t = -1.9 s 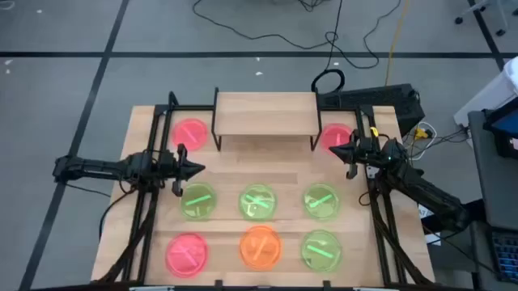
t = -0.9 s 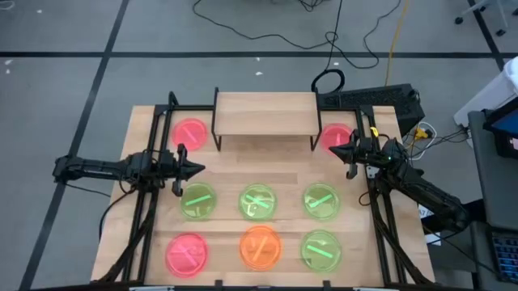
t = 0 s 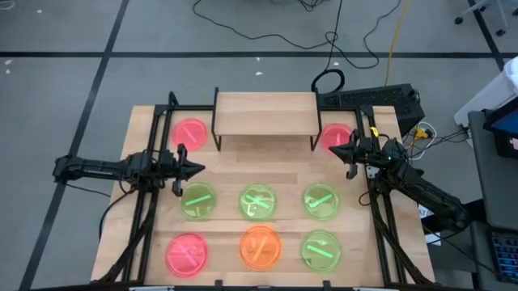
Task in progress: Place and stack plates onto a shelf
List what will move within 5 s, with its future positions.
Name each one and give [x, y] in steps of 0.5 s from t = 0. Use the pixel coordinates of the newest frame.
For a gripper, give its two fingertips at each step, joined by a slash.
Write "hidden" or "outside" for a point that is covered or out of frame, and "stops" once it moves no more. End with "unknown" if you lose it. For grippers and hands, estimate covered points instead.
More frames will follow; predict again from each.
robot's right gripper: [328, 150]/[328, 150] [328, 150]/[328, 150] [328, 150]/[328, 150] [329, 148]/[329, 148] [334, 134]/[334, 134] [330, 134]/[330, 134] [332, 125]/[332, 125] [330, 137]/[331, 136] [328, 150]/[331, 147] [326, 152]/[329, 148] [327, 150]/[332, 145]

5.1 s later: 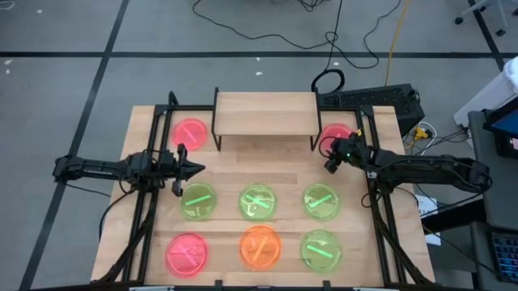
pink plate: [337, 139] [337, 139] [338, 139] [339, 140] [336, 137] [333, 123] [333, 102] [307, 102] [292, 105] [288, 109] [290, 110]
robot's right gripper: [326, 150]/[331, 144] [326, 152]/[332, 146] [330, 151]/[335, 146] [332, 150]/[332, 149] [327, 145]/[327, 145] [331, 128]/[331, 128] [325, 112]/[325, 112] [295, 116]/[295, 116] [284, 121]/[284, 121] [282, 124]/[282, 123] [281, 125]/[282, 121]

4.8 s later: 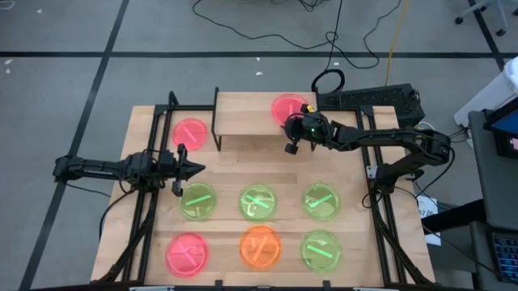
robot's left gripper: [205, 168]/[205, 168] [205, 168]/[205, 168] [205, 168]/[205, 168] [195, 158]/[195, 159] [204, 147]/[204, 147] [223, 164]/[224, 165] [219, 181]/[220, 189] [217, 198]/[219, 206] [210, 210]/[213, 218] [205, 212]/[208, 220] [201, 213]/[202, 216]
robot's right gripper: [281, 125]/[282, 122] [288, 123]/[290, 118] [306, 137]/[308, 132] [316, 140]/[318, 136] stops

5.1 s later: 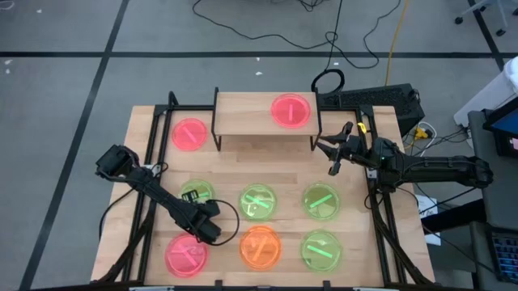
green plate: [197, 198] [218, 180] [239, 161] [260, 137] [282, 110] [288, 110] stops
robot's left gripper: [201, 214]/[202, 215] [210, 210]/[211, 210] [235, 185]/[235, 185] [259, 147]/[259, 147] [269, 127]/[269, 127] [278, 119]/[278, 119] [281, 124]/[281, 125] [280, 119]/[279, 121] [274, 113]/[273, 116] [249, 132]/[249, 136] [239, 151]/[239, 154]

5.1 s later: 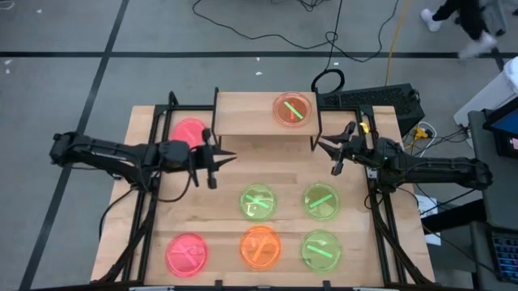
green plate: [321, 201] [321, 201] [321, 201] [321, 201] [321, 201] [321, 201] [321, 201] [321, 201] [314, 201] [301, 178] [291, 146]
robot's right gripper: [317, 142]/[319, 137] [309, 146]/[311, 141] [299, 154]/[300, 149] [293, 164]/[293, 159] [283, 168]/[282, 163] [291, 193]/[288, 183] [306, 188]/[305, 179] [313, 190]/[313, 181] [310, 185]/[310, 184] [305, 178]/[305, 178] [305, 126]/[305, 126]

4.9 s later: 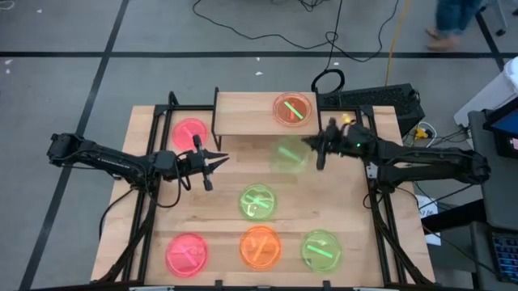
green plate: [290, 154] [295, 111] [295, 104] [293, 107] stops
robot's left gripper: [229, 155]/[229, 158] [229, 155]/[229, 158] [229, 155]/[229, 158] [229, 155]/[229, 158] [226, 148]/[227, 151] [210, 137]/[213, 139] [202, 145]/[205, 147] [196, 151]/[198, 153] [196, 150]/[199, 155] [196, 149]/[198, 154] [190, 145]/[192, 149]
robot's right gripper: [302, 137]/[302, 137] [313, 96]/[313, 96] [311, 93]/[311, 93] [309, 94]/[312, 92] [321, 92]/[325, 87] [341, 99]/[345, 93] [357, 100]/[361, 93] [353, 102]/[357, 95] [352, 103]/[356, 96] [351, 103]/[355, 97] [346, 106]/[351, 99]

